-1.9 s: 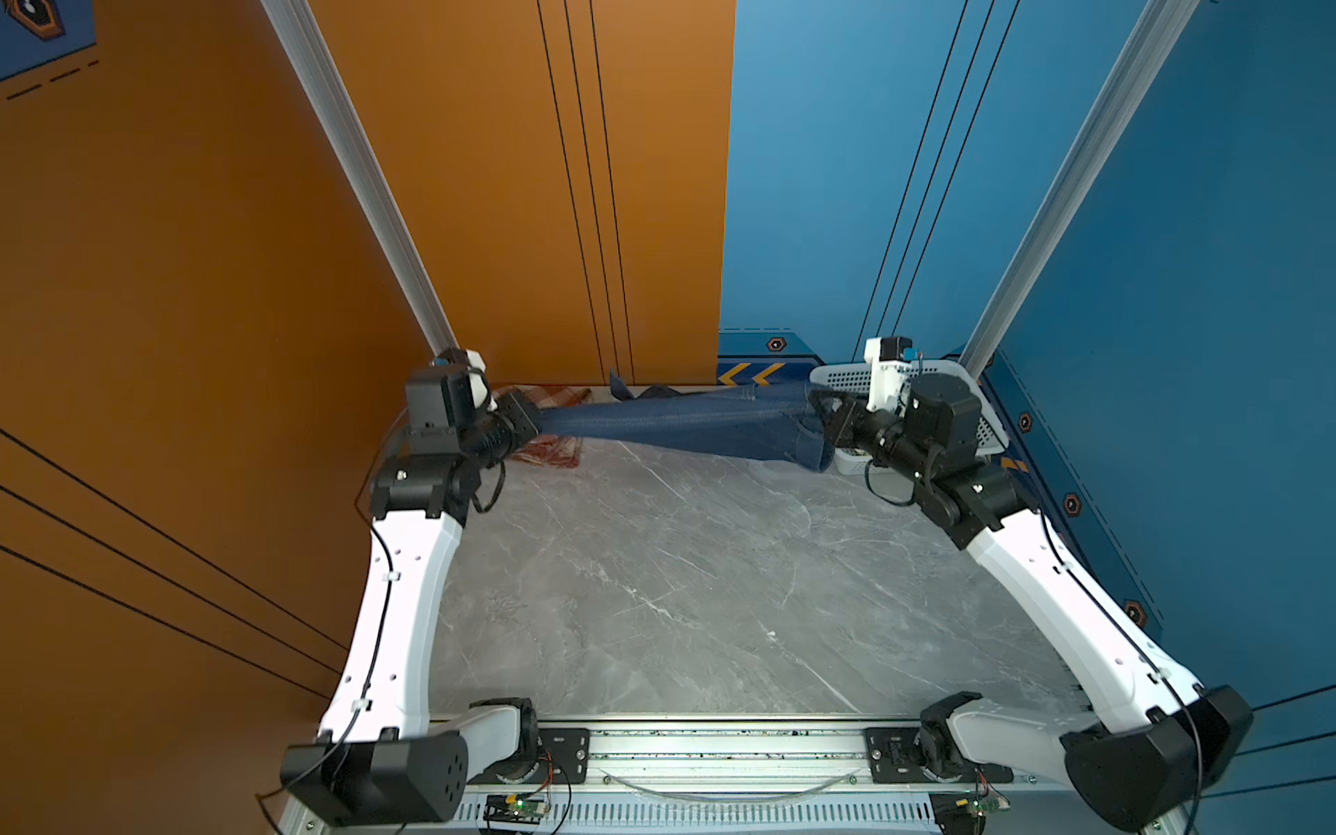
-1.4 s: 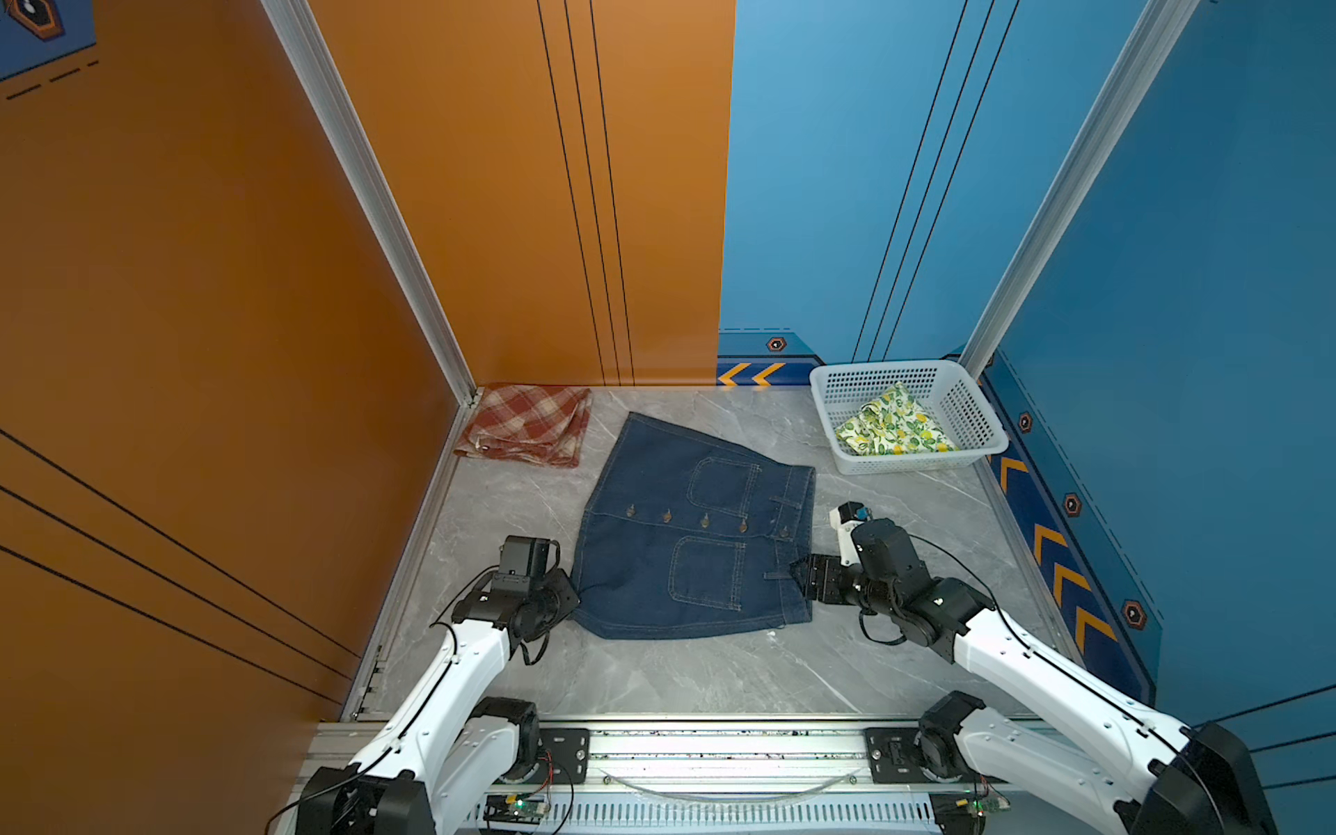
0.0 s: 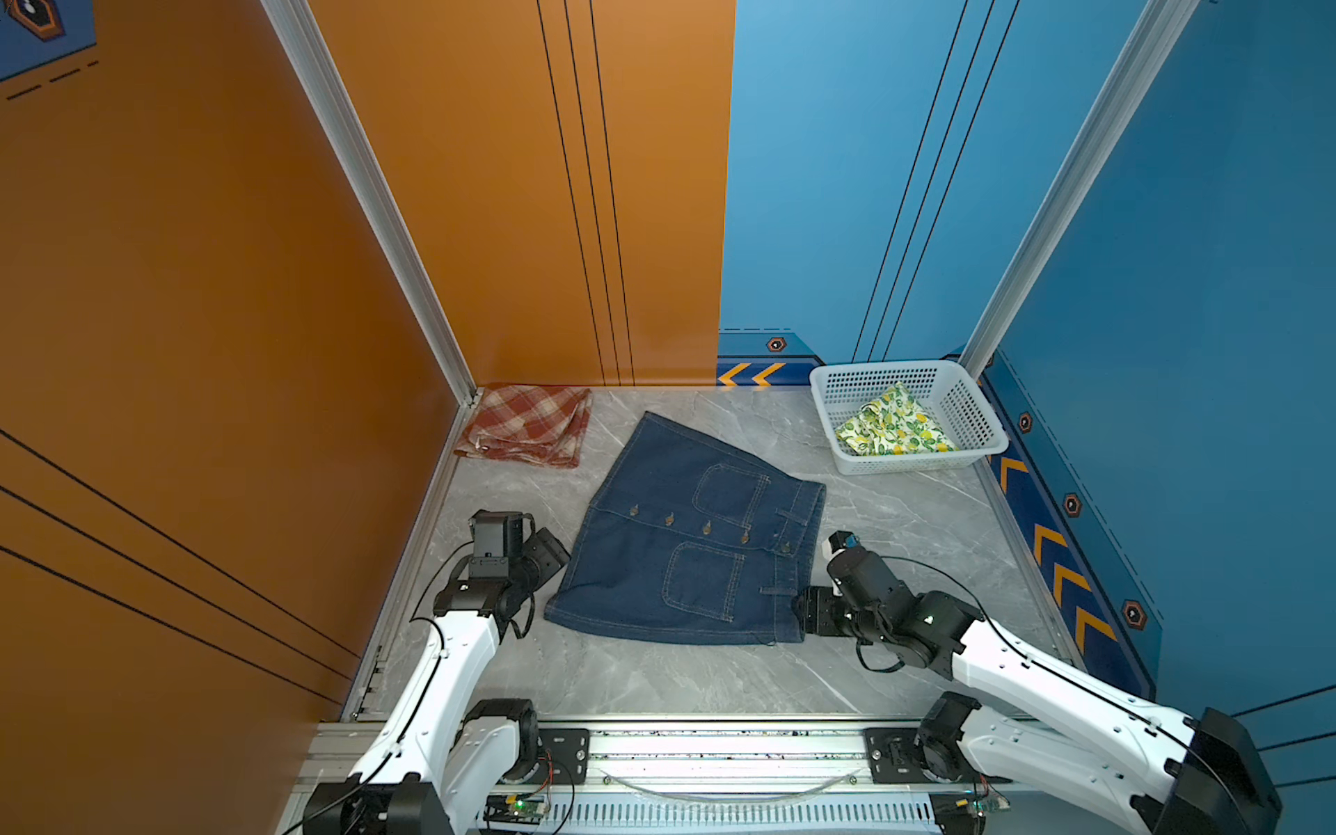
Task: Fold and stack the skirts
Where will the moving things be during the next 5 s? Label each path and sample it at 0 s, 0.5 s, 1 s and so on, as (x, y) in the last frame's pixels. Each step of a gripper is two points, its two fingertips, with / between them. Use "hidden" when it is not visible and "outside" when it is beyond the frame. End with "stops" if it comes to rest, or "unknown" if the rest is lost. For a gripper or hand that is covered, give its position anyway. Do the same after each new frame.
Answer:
blue denim skirt: (689, 541) (689, 541) (689, 541) (688, 542) (681, 551) (678, 566) stops
robot's left gripper: (526, 574)/(560, 544) (580, 484)/(628, 469) (649, 503)/(693, 505) (660, 510)/(703, 519) (652, 528)/(696, 533) (643, 546)/(689, 549) (620, 450)/(663, 447) (601, 439)/(637, 433) (609, 436)/(635, 430) (621, 435)/(623, 435) (620, 433)/(622, 432)
robot's right gripper: (793, 605)/(825, 607) (791, 512)/(822, 519) (784, 483)/(813, 490) (788, 482)/(816, 490) (793, 480)/(821, 487) (796, 496)/(825, 504) (779, 502)/(806, 510) (777, 493)/(803, 500) (783, 495)/(809, 502) (787, 497)/(810, 506) (785, 467)/(805, 475)

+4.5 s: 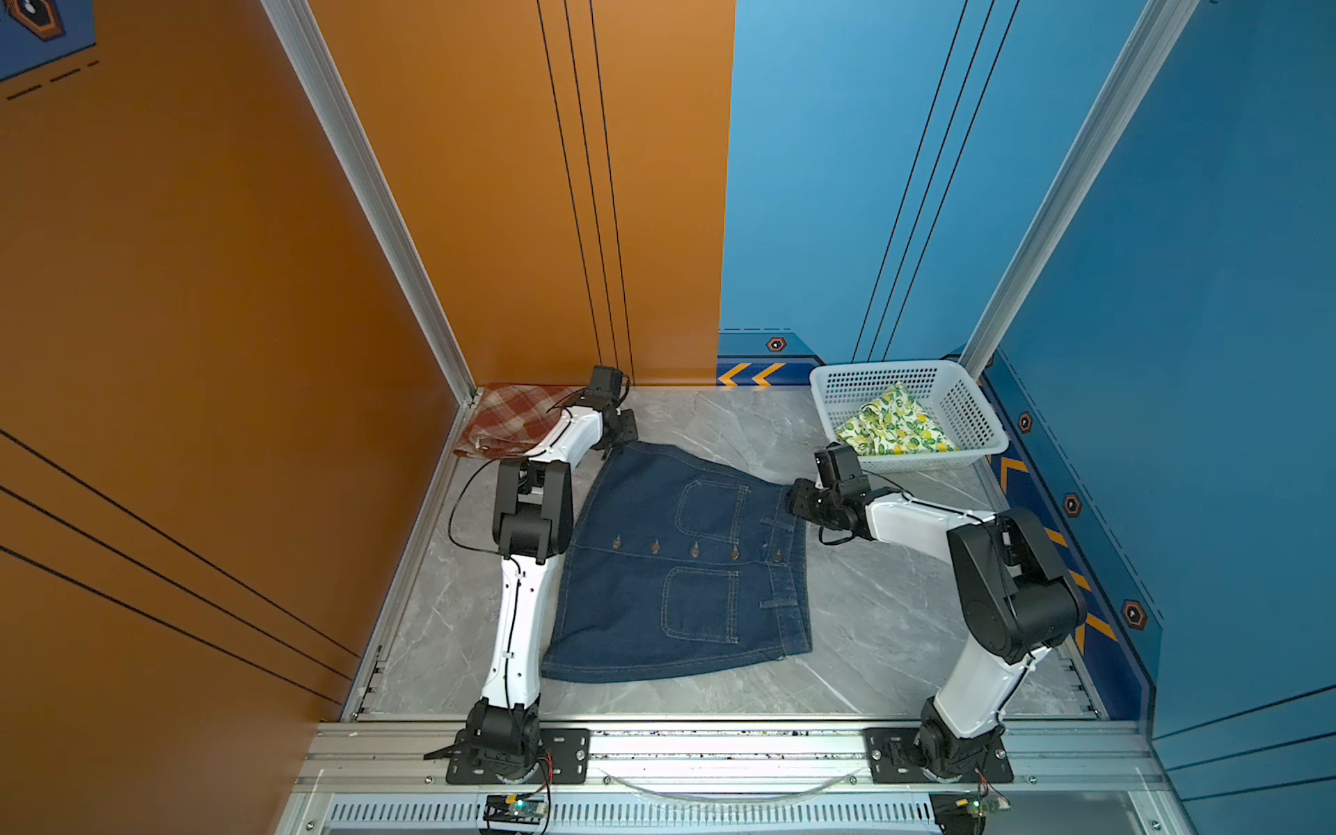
blue denim skirt: (678, 568) (678, 565) (678, 562) (678, 556) (678, 550) (692, 523) (703, 536) (707, 557) stops
robot's left gripper: (621, 435)/(623, 435) (620, 433)/(622, 432) (621, 429)/(623, 429) (621, 429)/(622, 428) (609, 417)/(611, 416) (597, 389)/(599, 389) (593, 449)/(595, 448) (592, 519)/(594, 518) (584, 600)/(596, 595) (589, 599)/(598, 595) (593, 593)/(595, 592)
robot's right gripper: (787, 497)/(810, 506) (785, 467)/(805, 475) (790, 473)/(809, 476) (796, 486)/(797, 486) (794, 474)/(795, 474) (798, 430)/(800, 430) (814, 452)/(815, 452) (827, 495)/(828, 495) (829, 550)/(858, 551) (821, 573)/(841, 580) (818, 570)/(818, 570)

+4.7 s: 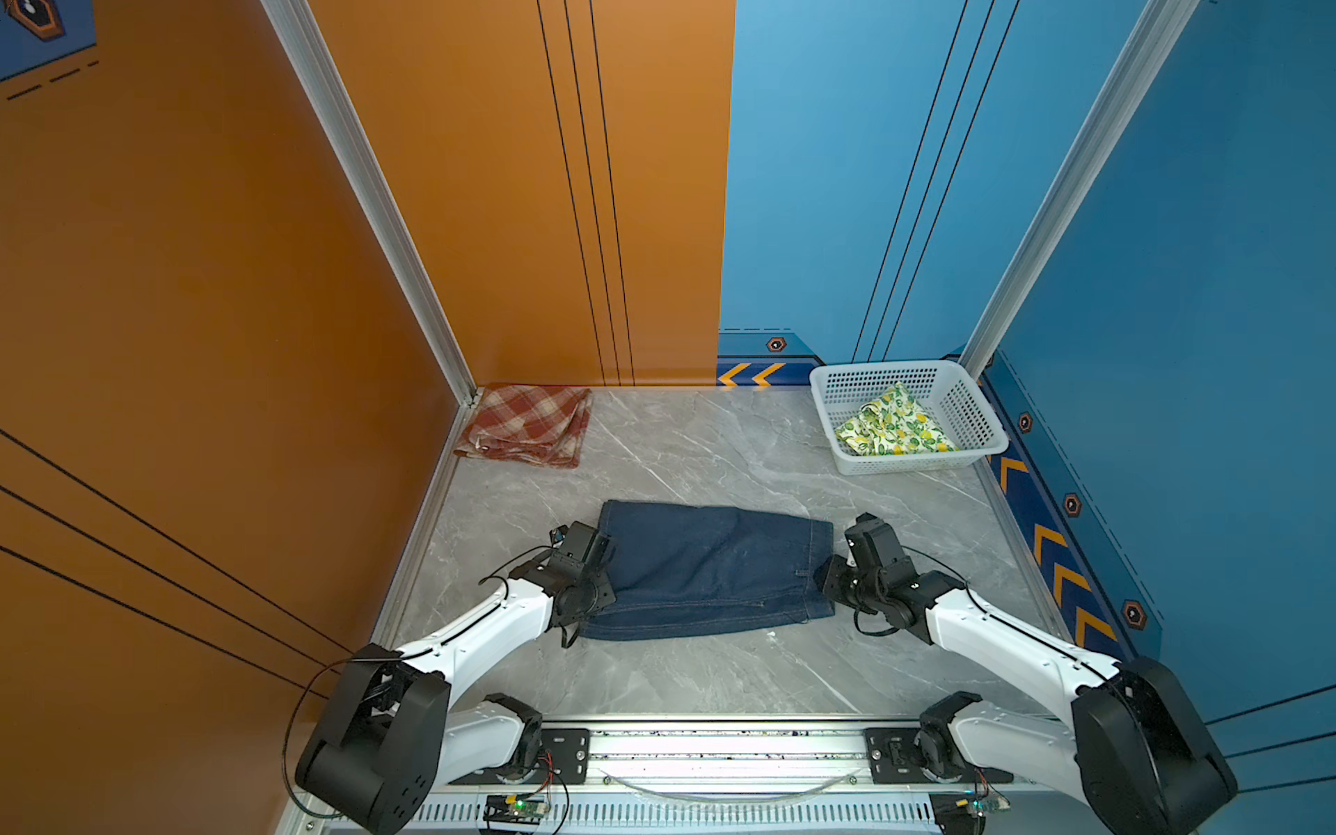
robot's left gripper: (593, 596)/(595, 595) (595, 576)/(597, 575) (585, 591)/(587, 591) (576, 615)/(595, 607) (570, 555)/(608, 541) (672, 512)/(705, 504) (703, 509)/(730, 498) (683, 508)/(707, 498) (655, 498)/(675, 485) (621, 474)/(644, 457) (610, 491)/(649, 481)
robot's right gripper: (815, 575)/(829, 581) (817, 548)/(818, 549) (829, 563)/(830, 563) (827, 602)/(835, 604) (822, 536)/(852, 545) (768, 499)/(793, 510) (764, 499)/(782, 514) (776, 512)/(791, 526) (779, 509)/(795, 523) (785, 496)/(809, 512) (803, 464)/(836, 482)

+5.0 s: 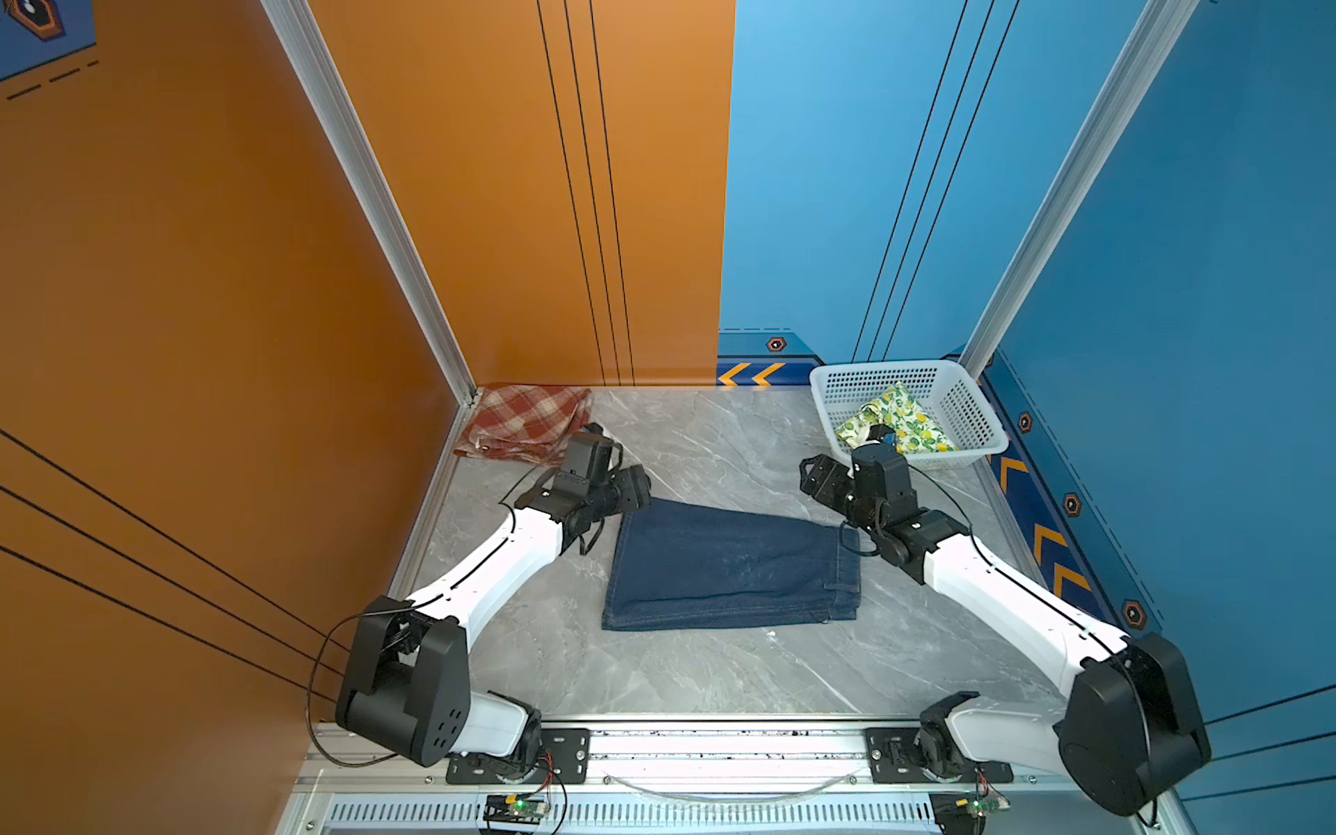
blue denim skirt: (729, 566) (729, 566) (729, 566) (729, 566) (729, 562) (713, 560) (695, 563) (708, 564) (721, 568) stops
robot's left gripper: (610, 491)/(648, 481) (604, 560)/(646, 558) (601, 566)/(639, 562) (602, 560)/(638, 556) (605, 556)/(638, 551) (613, 546)/(644, 542) (624, 538)/(654, 533) (647, 532)/(674, 526) (664, 539)/(686, 531) stops
robot's right gripper: (803, 464)/(836, 481) (848, 541)/(883, 561) (835, 583)/(867, 602) (828, 574)/(846, 587) (841, 569)/(843, 570) (814, 533)/(816, 533) (690, 531)/(717, 530) (731, 513)/(768, 515) (721, 567)/(756, 562) (741, 568)/(742, 568) (731, 563)/(752, 559)

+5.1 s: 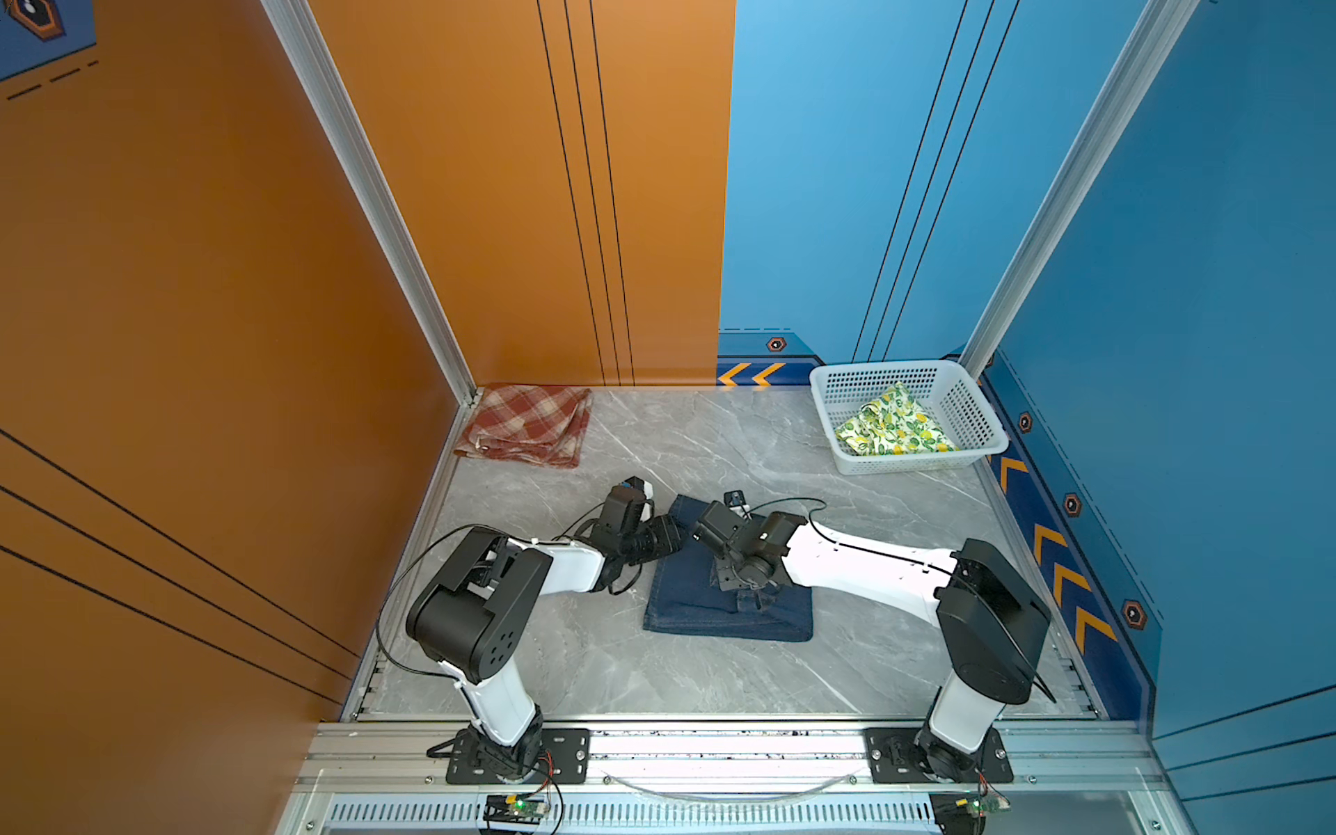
robot's right gripper: (731, 567)/(753, 563) (744, 581)/(752, 579) (760, 560)/(761, 560) (740, 548)/(741, 548) (720, 558)/(739, 561) (716, 563)/(737, 565) (732, 564)/(732, 565) (718, 563)/(749, 562) (718, 567)/(750, 566) (739, 568)/(741, 568) (728, 548)/(730, 549)

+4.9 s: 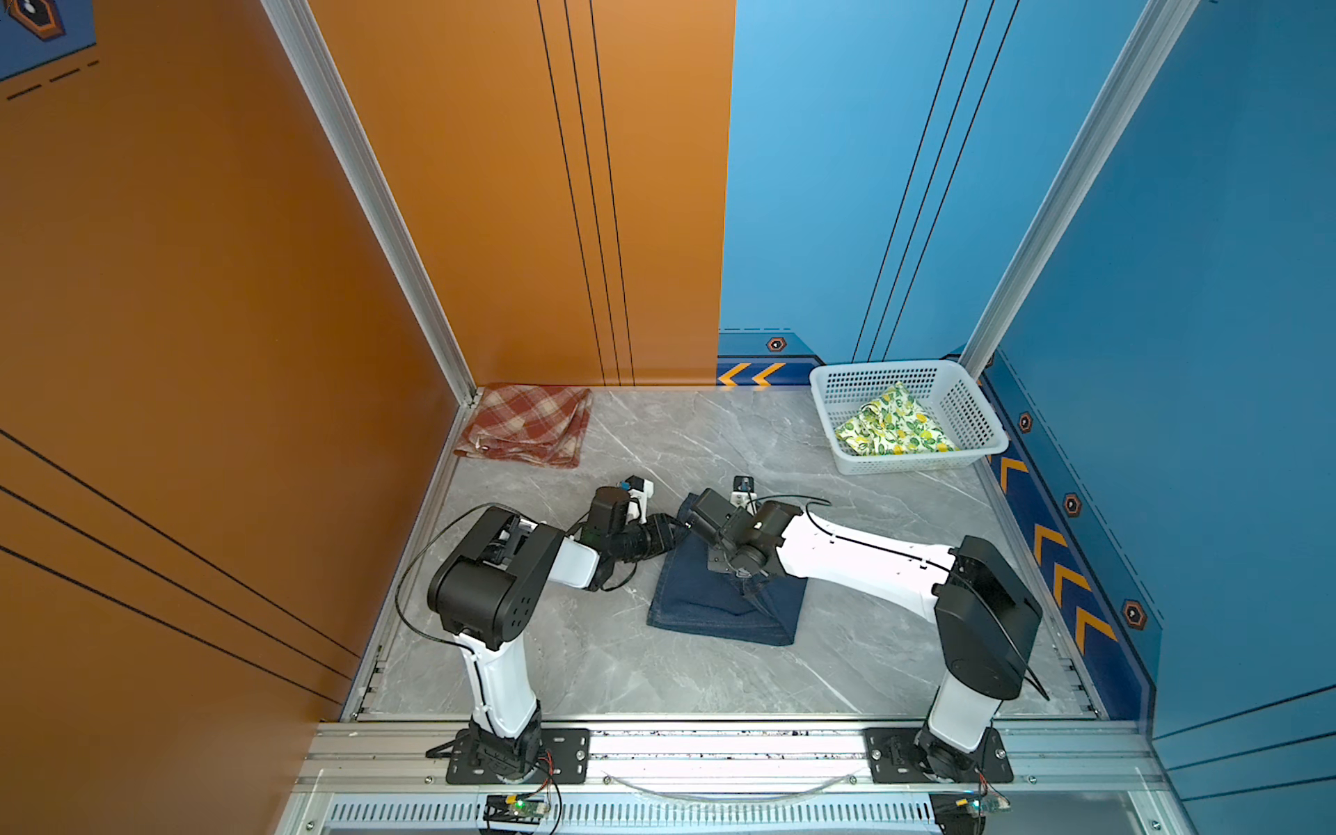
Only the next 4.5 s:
robot's left gripper: (678, 538)/(690, 532) (680, 540)/(684, 538) (681, 539)/(683, 538) (675, 541)/(682, 537) (644, 550)/(662, 540) (650, 536)/(671, 532) (683, 580)/(696, 579) (675, 580)/(687, 578) (642, 547)/(672, 543) (651, 564)/(682, 558)
robot's right gripper: (733, 551)/(735, 551) (704, 547)/(706, 547) (672, 554)/(681, 557) (689, 541)/(712, 551) (736, 520)/(763, 529) (759, 527)/(784, 533) (755, 538)/(775, 543) (748, 534)/(768, 539) (747, 524)/(778, 529) (759, 558)/(792, 562)

